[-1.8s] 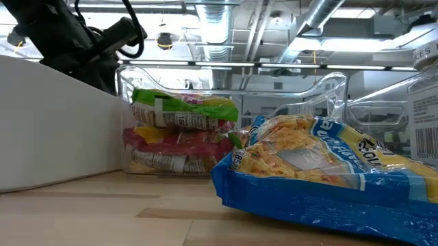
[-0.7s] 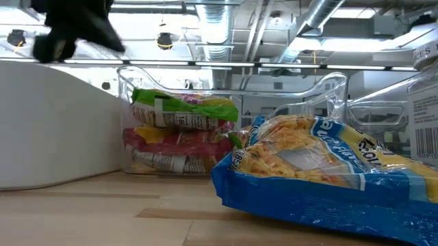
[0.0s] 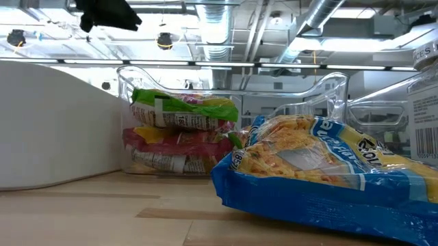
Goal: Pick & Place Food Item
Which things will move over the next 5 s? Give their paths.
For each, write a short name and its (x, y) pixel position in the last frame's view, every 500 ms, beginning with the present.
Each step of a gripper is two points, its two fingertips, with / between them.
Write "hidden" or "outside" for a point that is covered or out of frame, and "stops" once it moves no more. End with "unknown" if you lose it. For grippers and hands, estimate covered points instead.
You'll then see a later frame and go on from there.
green-handled spoon: hidden hidden hidden hidden hidden hidden hidden hidden (103, 73) (82, 51) (53, 56)
left gripper: (136, 30)/(141, 22) (134, 83)/(140, 84) (129, 116)/(140, 115) (128, 136)/(140, 135) (130, 144)/(141, 142) (132, 145)/(139, 144) (130, 138)/(136, 137) (127, 125)/(132, 125) (119, 93)/(123, 92) (103, 61)/(108, 59) (71, 70)/(78, 68)

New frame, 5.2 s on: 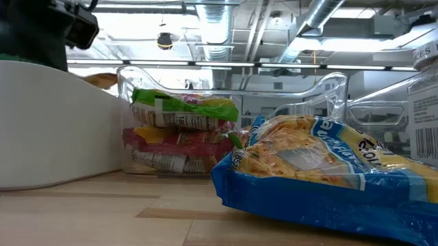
left gripper: (55, 83)/(63, 82) (45, 120)/(53, 118) (41, 123)/(60, 121) (45, 109)/(68, 107) (75, 46)/(96, 37) outside outside outside outside outside outside
right gripper: outside outside outside outside outside outside outside outside outside (284, 5)/(295, 18) (283, 26)/(298, 38)

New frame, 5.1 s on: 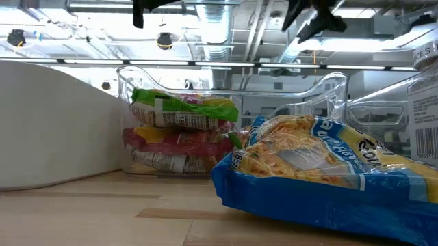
right gripper: (283, 31)/(298, 42) (270, 59)/(286, 71) (240, 78)/(255, 91) (224, 103)/(239, 117) (220, 127)/(237, 136) (221, 134)/(239, 140) (224, 136)/(237, 141) (228, 141)/(235, 142) (230, 146)/(234, 146) (231, 138)/(235, 139) (233, 126)/(237, 127)

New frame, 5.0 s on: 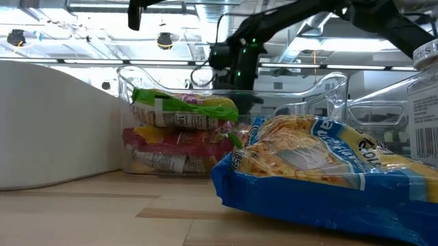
red noodle packet: (233, 135) (244, 103) (264, 51) (296, 23) (294, 42) (283, 73) (283, 91) (289, 100) (290, 105) stops
right gripper: (233, 126)/(237, 127) (246, 90)/(250, 90) (265, 35)/(269, 37) outside outside (270, 59)/(275, 60) (271, 65)/(277, 66) (275, 76)/(281, 77) (268, 83)/(281, 83) (271, 61)/(289, 43) outside

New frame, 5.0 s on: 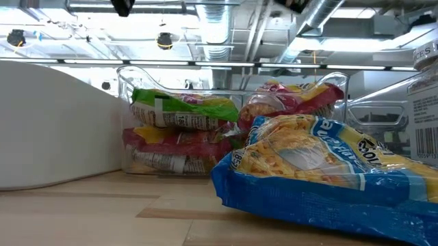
right gripper: outside outside (346, 3)/(357, 17) (328, 42)/(342, 52) (306, 90)/(323, 95) (293, 122)/(312, 125) (294, 131)/(312, 133) (295, 139)/(312, 141) (297, 127)/(314, 128) (297, 131)/(315, 133) (296, 142)/(311, 144)

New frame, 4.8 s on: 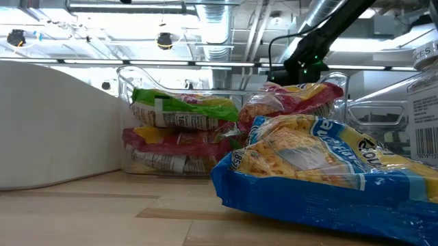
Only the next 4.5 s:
right gripper: (296, 142)/(312, 143) (296, 143)/(309, 144) (295, 139)/(308, 141) (295, 132)/(310, 133) (295, 128)/(312, 129) (295, 129)/(311, 131) (296, 134)/(310, 135) (300, 139)/(310, 140) (303, 139)/(310, 140) (305, 121)/(311, 122)

